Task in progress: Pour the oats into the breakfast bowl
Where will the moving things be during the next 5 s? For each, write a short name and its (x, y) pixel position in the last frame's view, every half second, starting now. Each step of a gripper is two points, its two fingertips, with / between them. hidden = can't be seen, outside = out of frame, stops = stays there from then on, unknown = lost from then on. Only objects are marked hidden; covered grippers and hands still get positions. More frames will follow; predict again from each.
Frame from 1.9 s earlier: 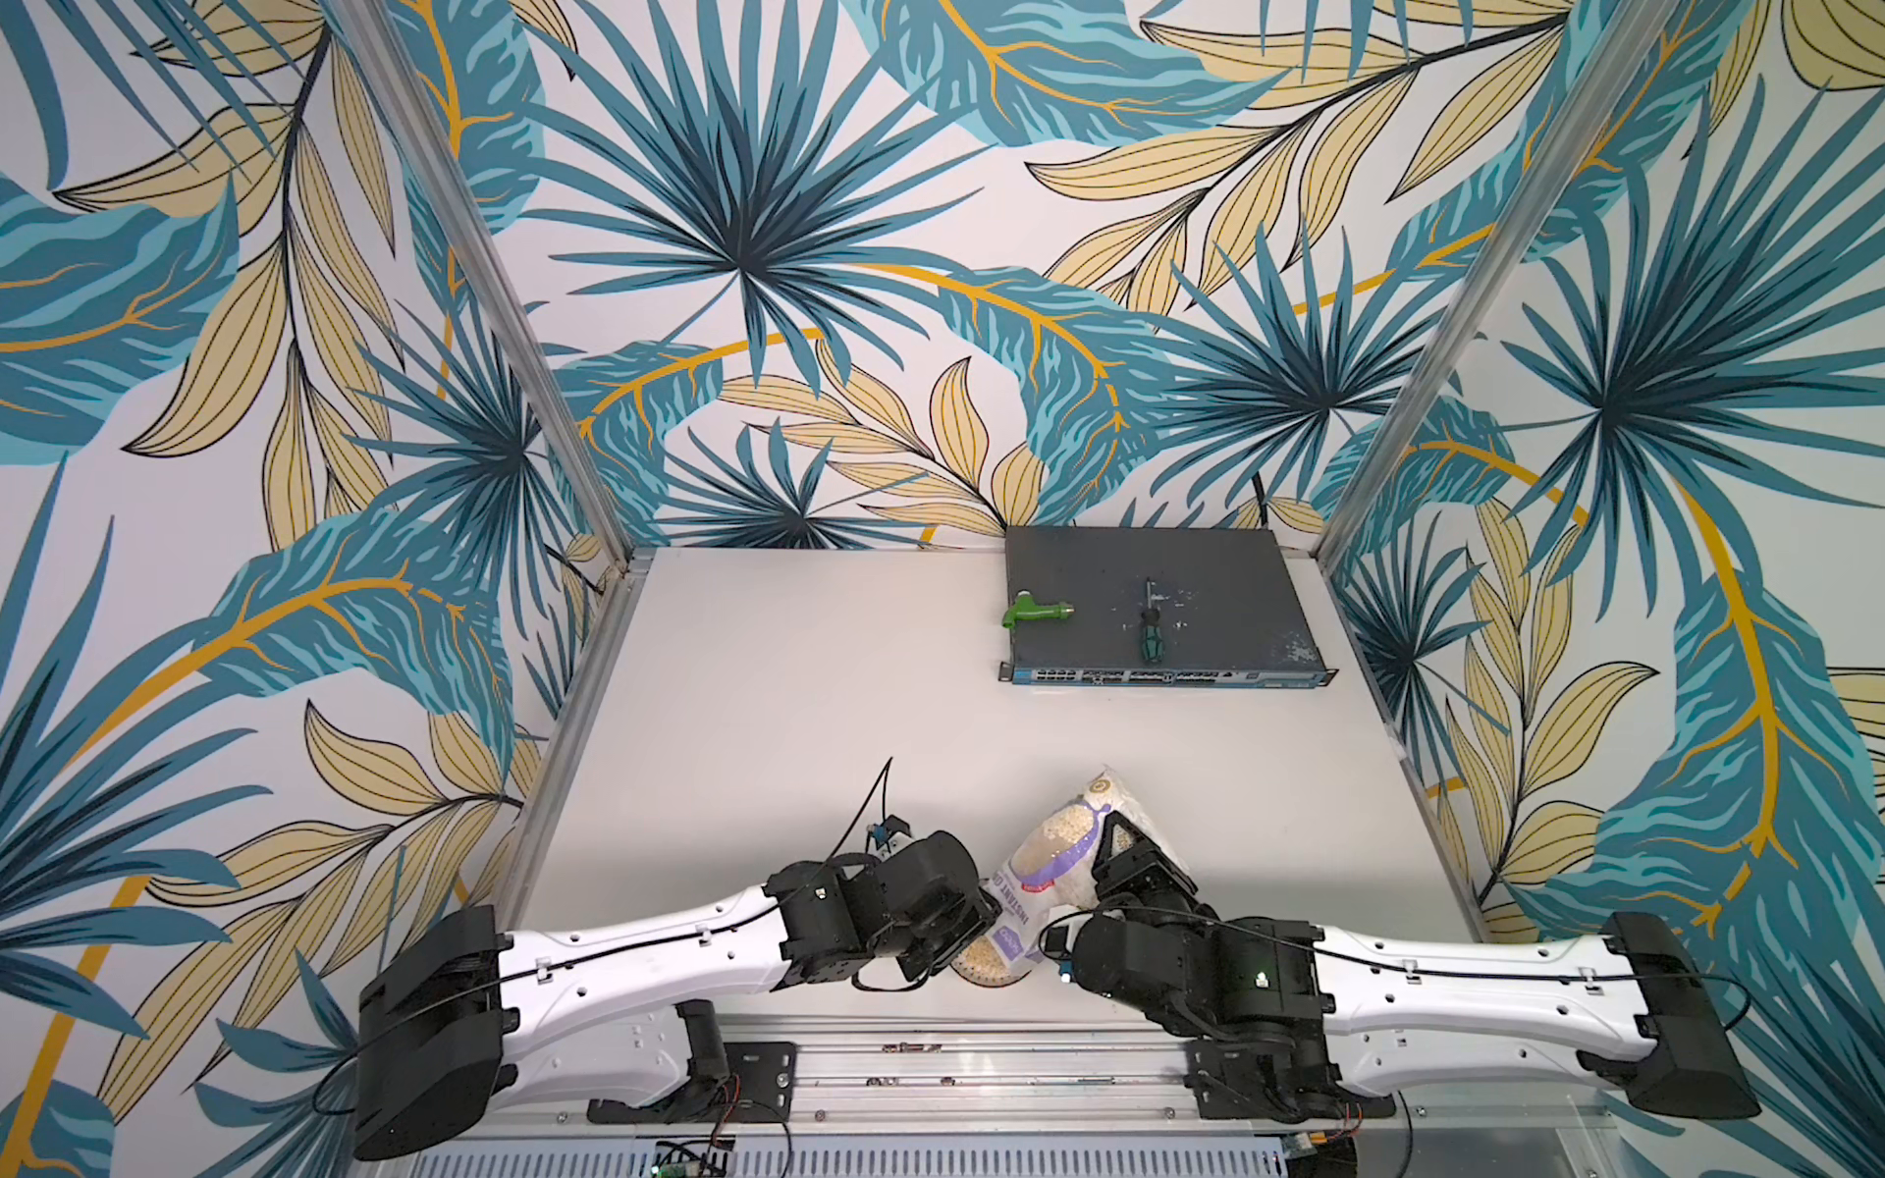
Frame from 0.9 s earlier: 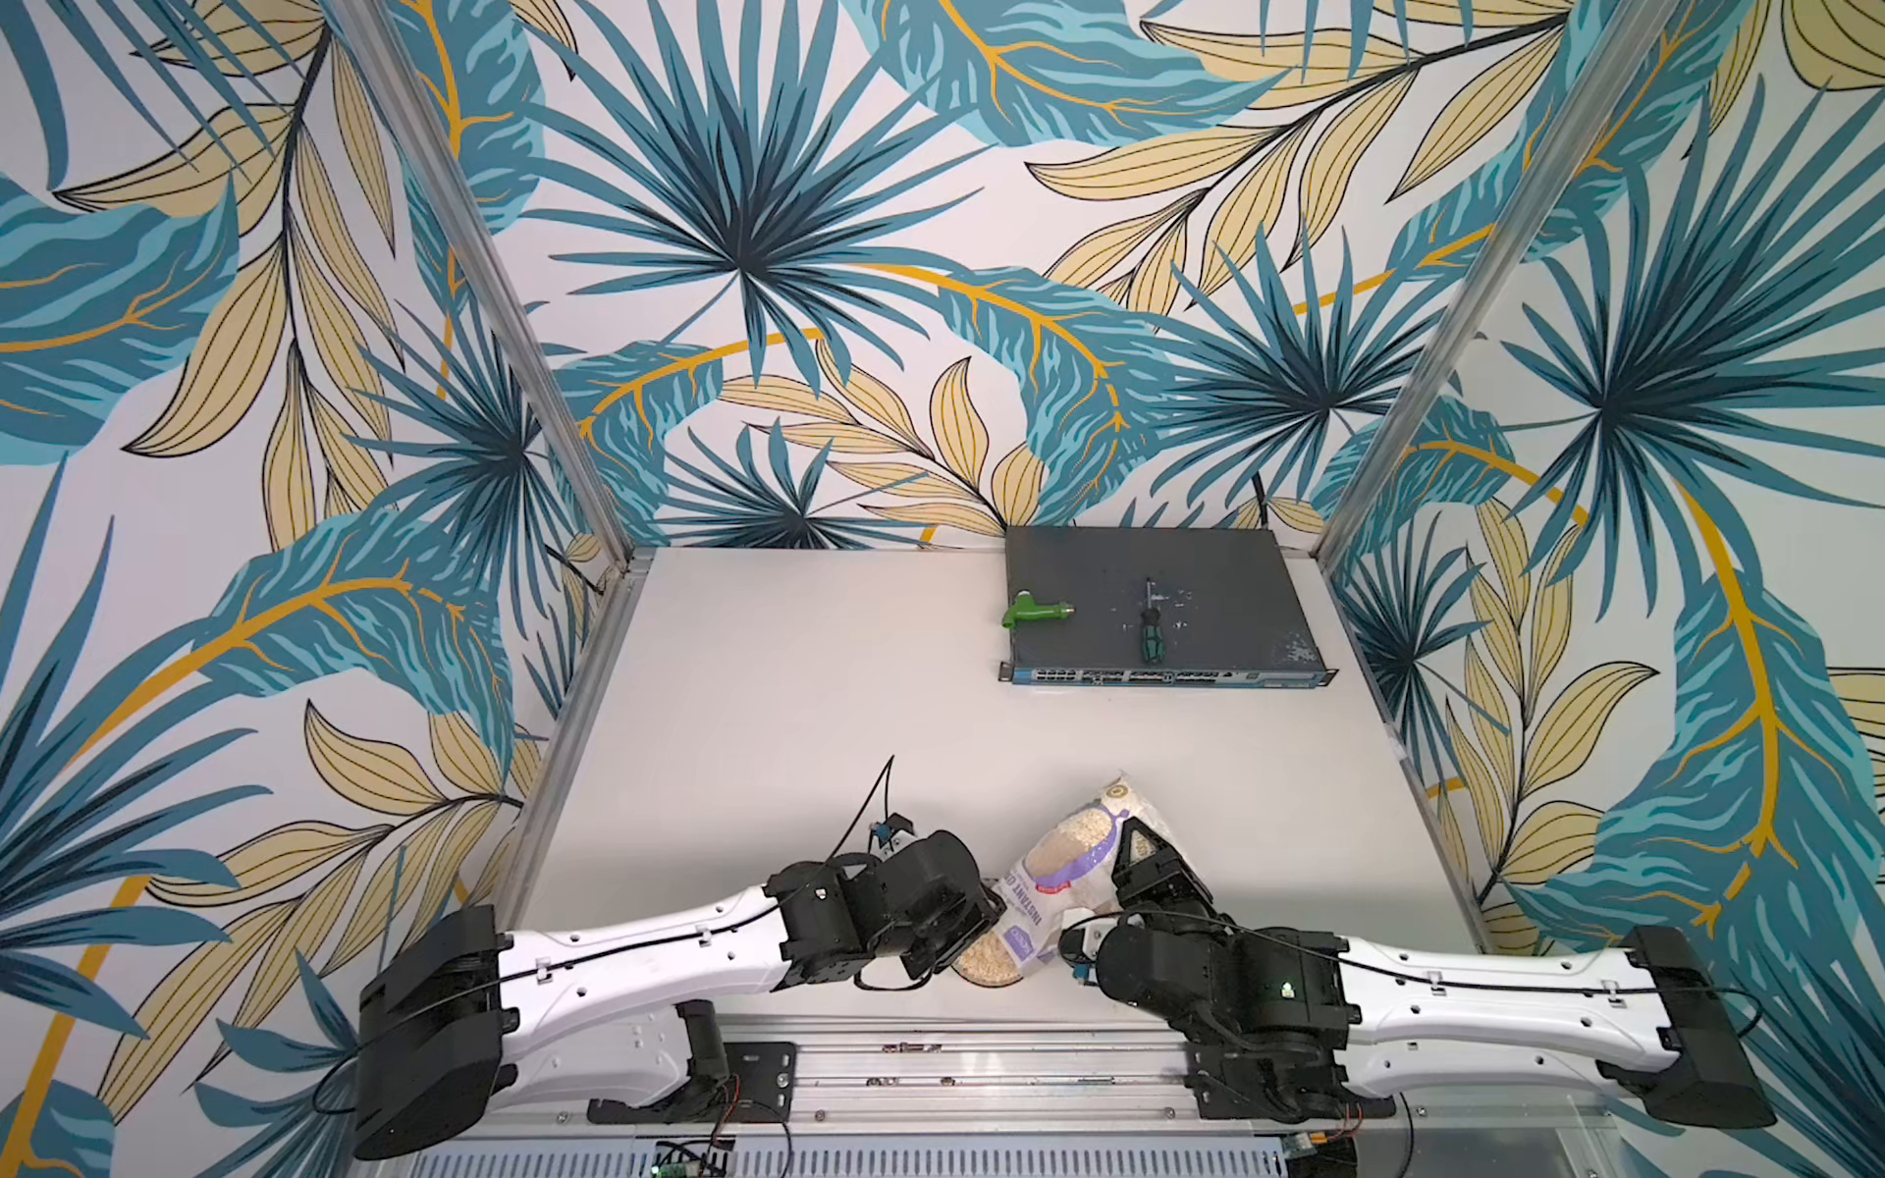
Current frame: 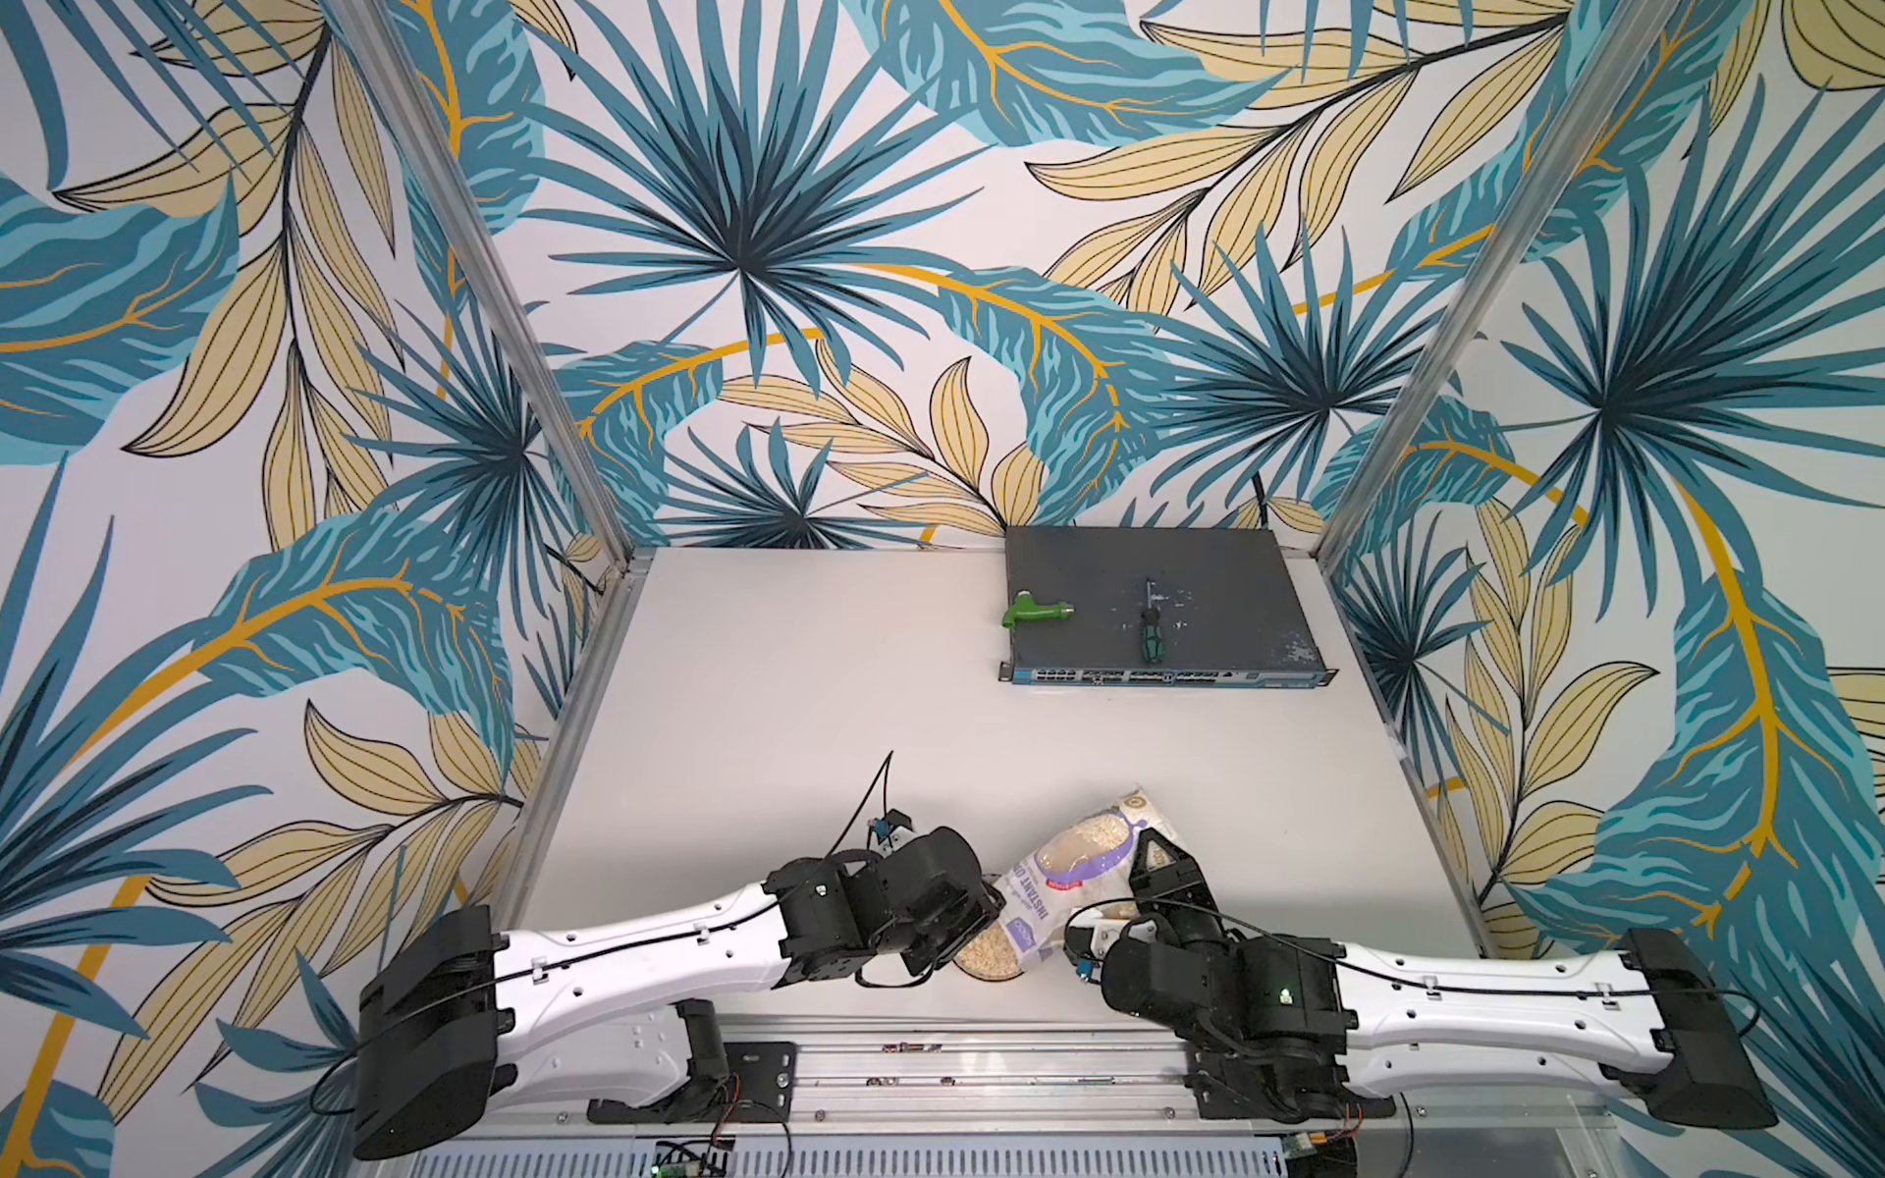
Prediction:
oats bag with purple stripe: (1078, 875) (1078, 875) (1080, 874) (1084, 872) (1087, 866) (1090, 857) (1090, 838) (1085, 809) (1095, 788) stops
robot's left gripper: (974, 926)/(1002, 901) (976, 916)/(1004, 890) (986, 913)/(1013, 888) (1010, 898)/(1035, 877) (1023, 879)/(1039, 867) (1029, 850)/(1031, 848) (1040, 803)/(1043, 802) (1065, 747)/(1068, 746) (1110, 701)/(1112, 700) (1124, 727)/(1126, 726) (1116, 730)/(1119, 729)
robot's right gripper: (1161, 861)/(1147, 832) (1160, 863)/(1149, 833) (1159, 868)/(1151, 836) (1160, 874)/(1155, 841) (1160, 873)/(1160, 839) (1155, 869)/(1163, 835) (1137, 863)/(1156, 828) (1122, 837)/(1153, 806) (1106, 808)/(1146, 784) (1101, 826)/(1138, 813) (1081, 834)/(1117, 824)

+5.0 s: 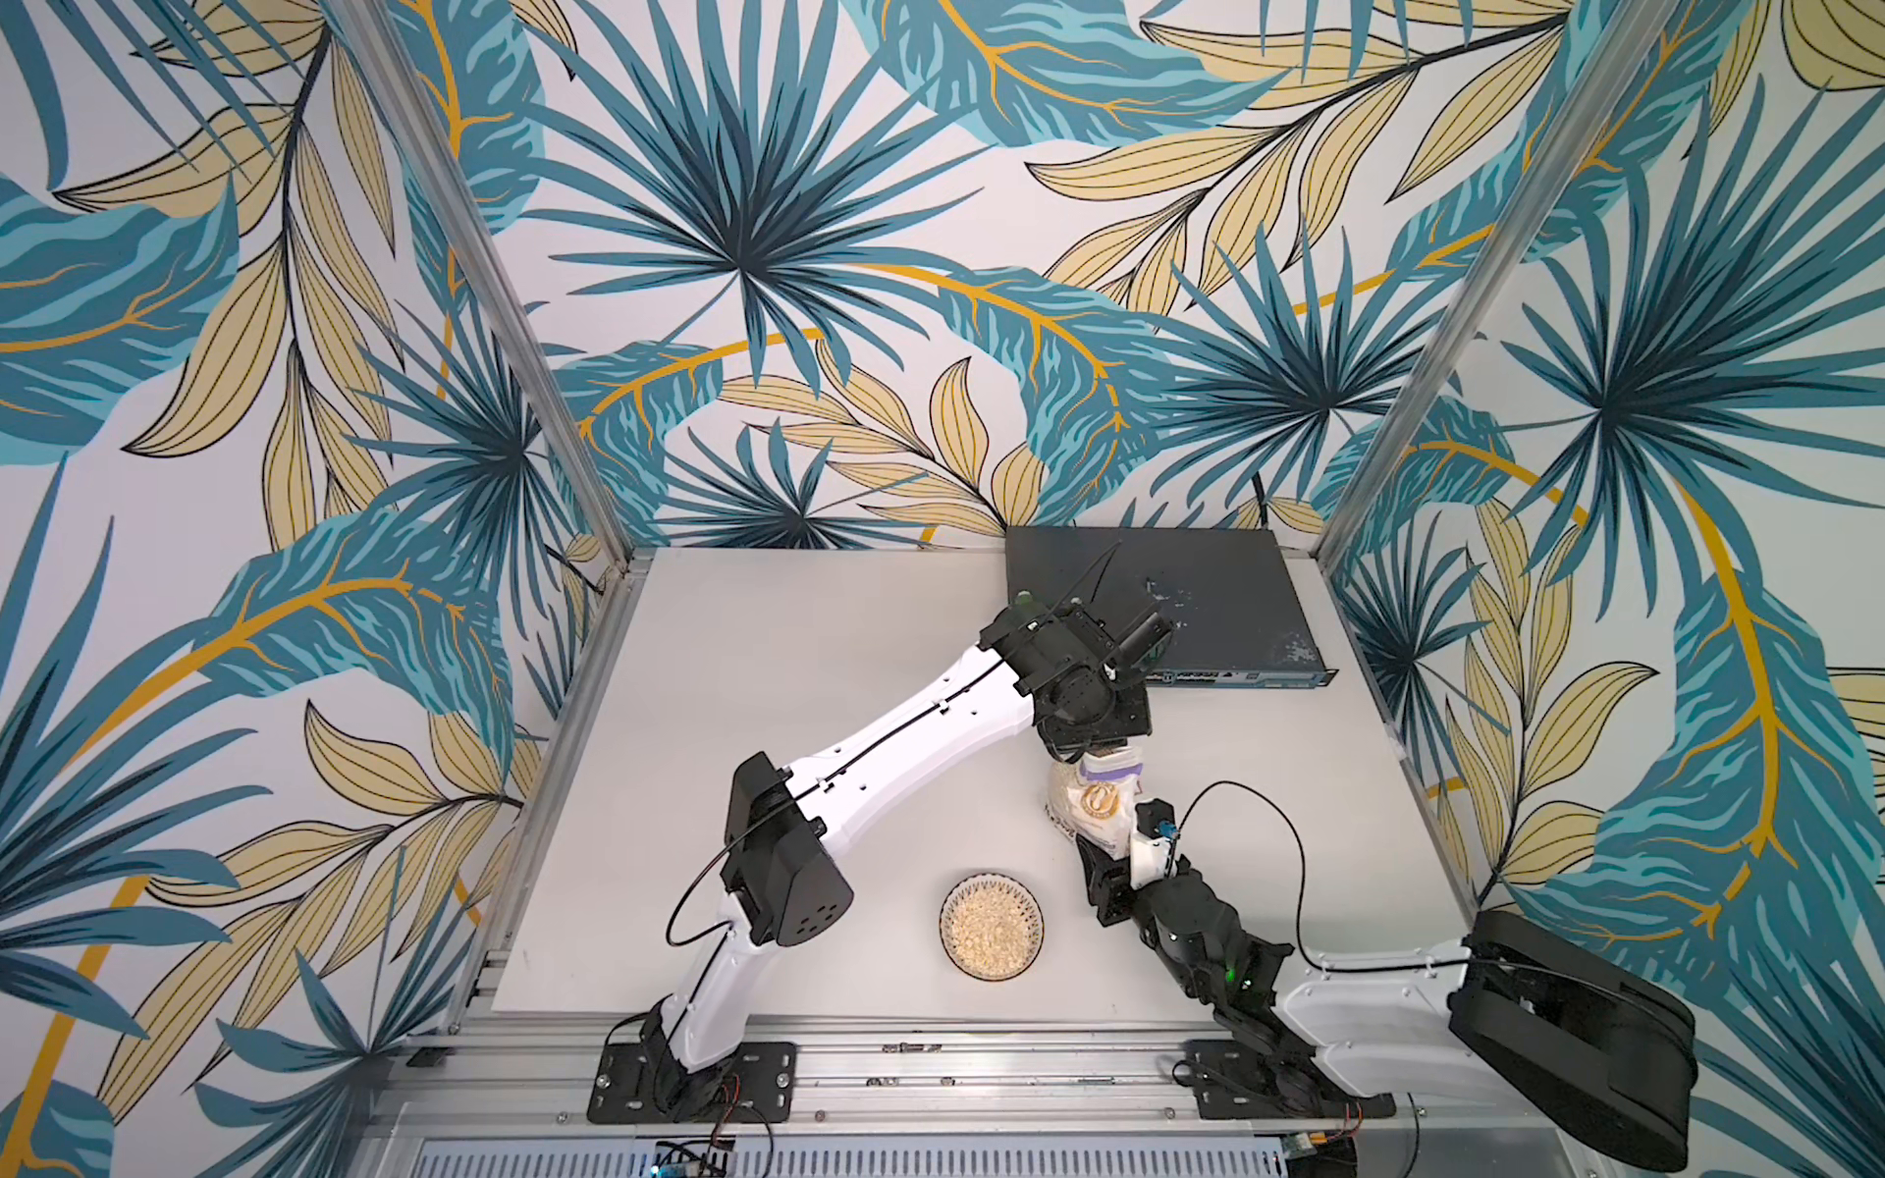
oats bag with purple stripe: (1099, 789) (1072, 769) (1078, 766) (1081, 759) stops
robot's left gripper: (1115, 730)/(1118, 730) (1099, 718)/(1101, 717) (1117, 712)/(1131, 709) (1137, 668)/(1210, 656) (933, 680)/(1026, 687) (810, 802)/(897, 793) (849, 805)/(931, 792) stops
robot's right gripper: (1080, 836)/(1118, 826) (1079, 822)/(1142, 813) (1103, 817)/(1168, 810) (1104, 804)/(1174, 797) (1096, 750)/(1169, 735) (1081, 739)/(1139, 717) (1085, 753)/(1138, 732) (1086, 726)/(1107, 717) (1096, 729)/(1136, 717) (1087, 715)/(1142, 702) (1106, 705)/(1110, 704)

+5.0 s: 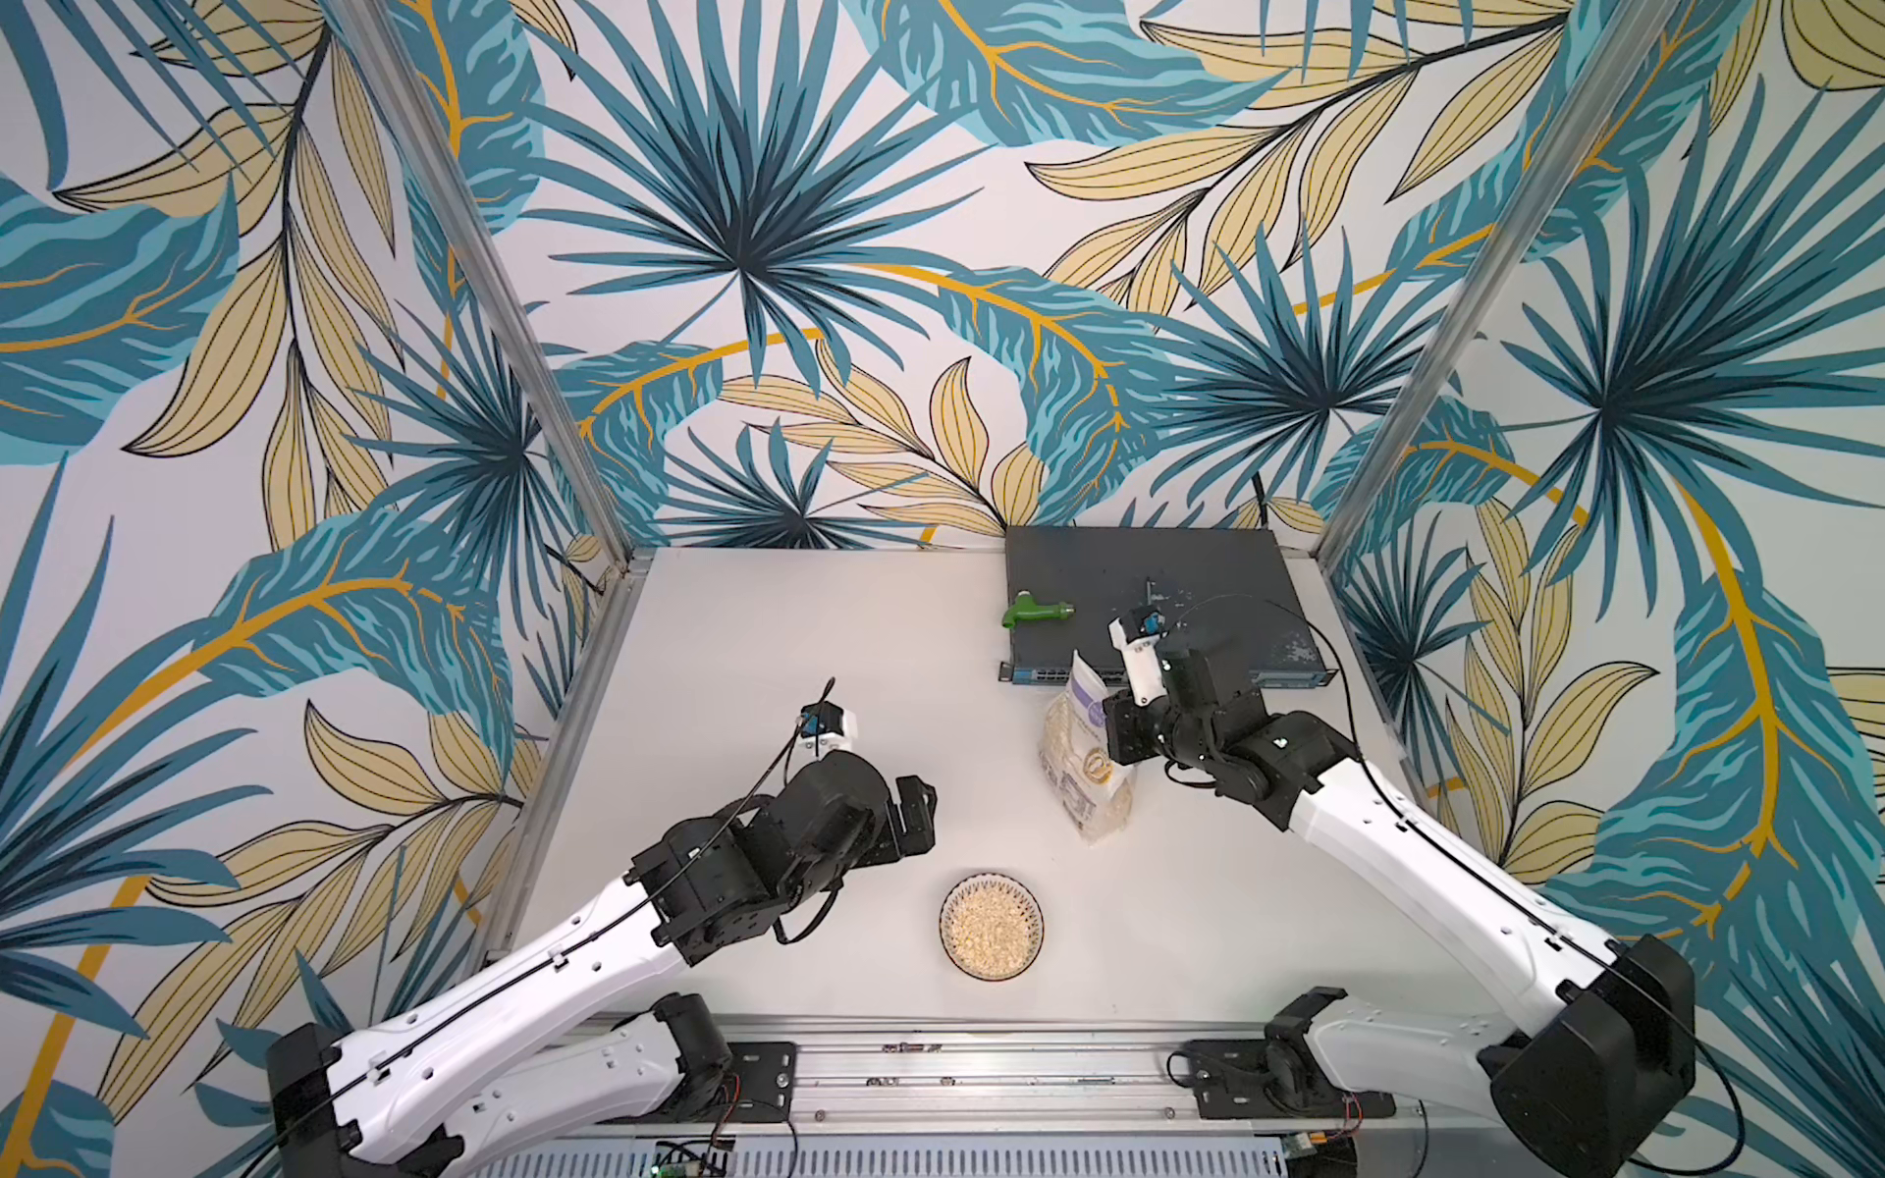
robot's right gripper: (1105, 705)/(1109, 704) (1093, 723)/(1131, 715) (1118, 740)/(1122, 739) (1114, 748)/(1149, 742) (1137, 765)/(1141, 765) (1117, 745)/(1154, 737) (1109, 720)/(1148, 712) (1121, 698)/(1128, 697) (1102, 684)/(1132, 680) (1101, 660)/(1126, 657) (1103, 661)/(1107, 661)

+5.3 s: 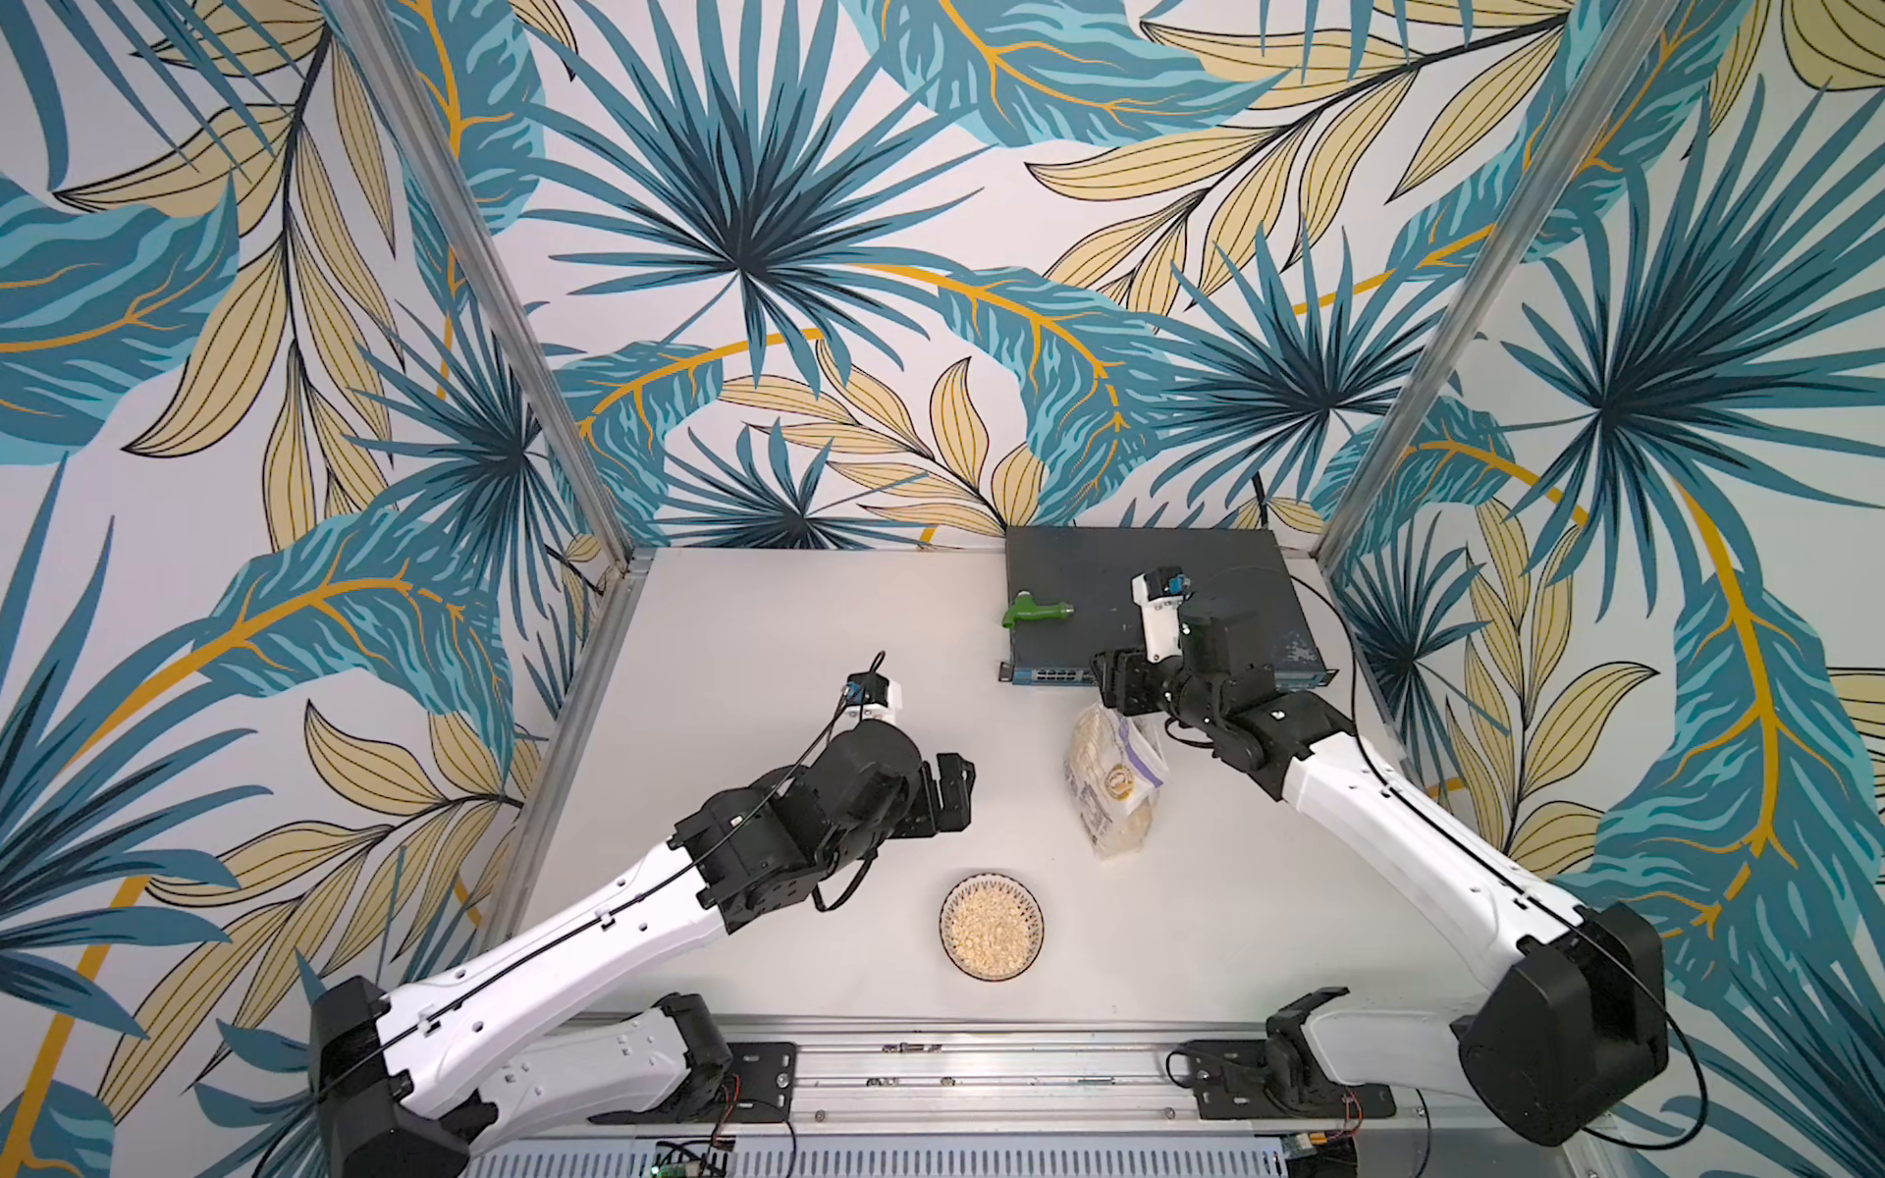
robot's left gripper: (891, 777)/(971, 772) (957, 743)/(1039, 732) (974, 726)/(1055, 709) (961, 738)/(1041, 720) (943, 749)/(1022, 731) (921, 763)/(1000, 746) (911, 767)/(990, 749) (908, 772)/(985, 754) (902, 771)/(980, 752) (877, 756)/(961, 748) (792, 732)/(886, 730)
robot's right gripper: (1091, 658)/(1137, 652) (1113, 727)/(1158, 719) (1127, 752)/(1162, 744) (1145, 733)/(1149, 732) (1125, 726)/(1152, 718) (1133, 714)/(1138, 712) (1115, 689)/(1135, 683) (1110, 682)/(1133, 675) (1108, 667)/(1122, 664) (1102, 668)/(1167, 655) (1116, 723)/(1178, 711)

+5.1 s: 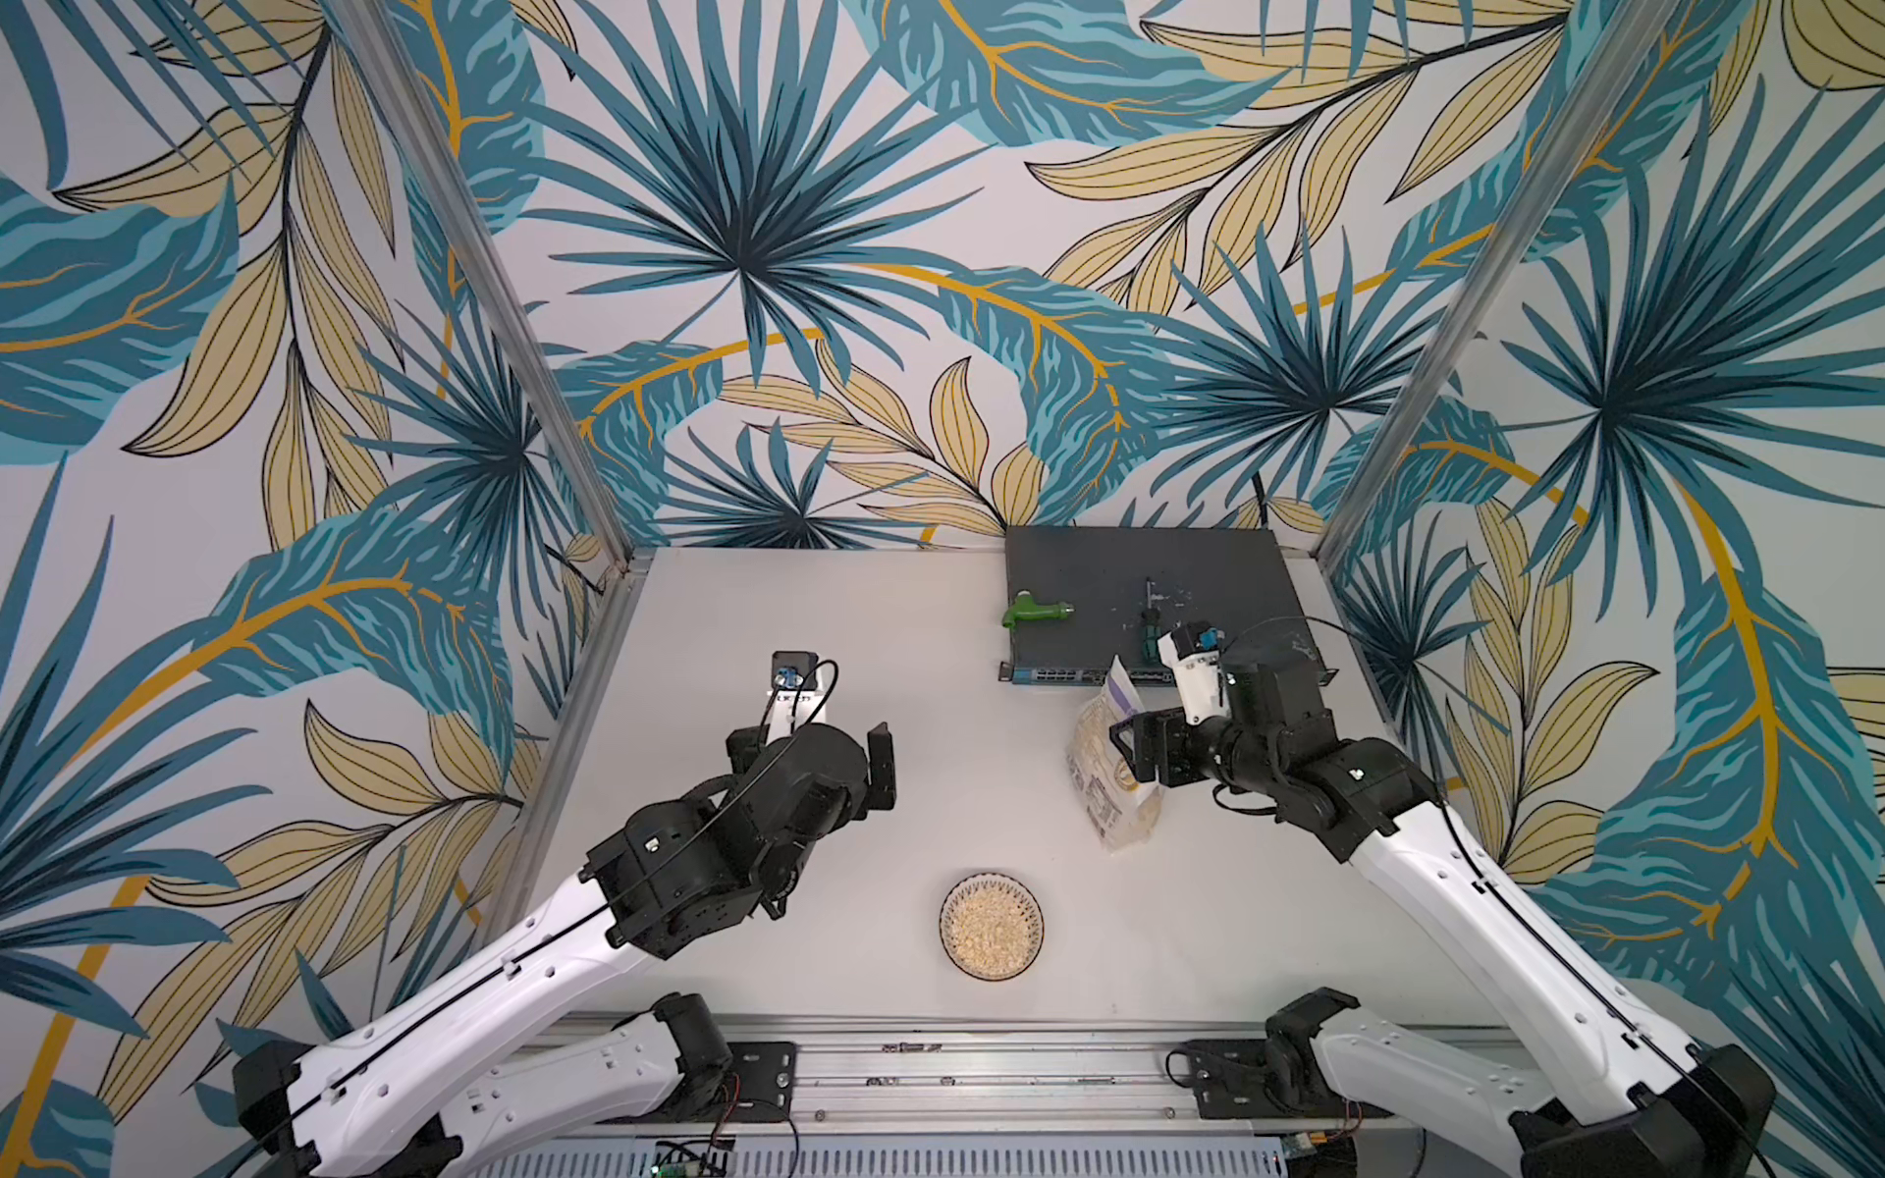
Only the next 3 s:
robot's left gripper: (790, 729)/(885, 732) (774, 734)/(869, 736) (767, 726)/(863, 723) (717, 698)/(805, 687) (695, 701)/(775, 689) (701, 716)/(779, 712) (702, 703)/(777, 707)
robot's right gripper: (1112, 733)/(1169, 722) (1136, 737)/(1156, 733) (1128, 733)/(1169, 726) (1219, 637)/(1296, 657) (1256, 710)/(1331, 736) (1241, 703)/(1317, 718) (1231, 700)/(1308, 708)

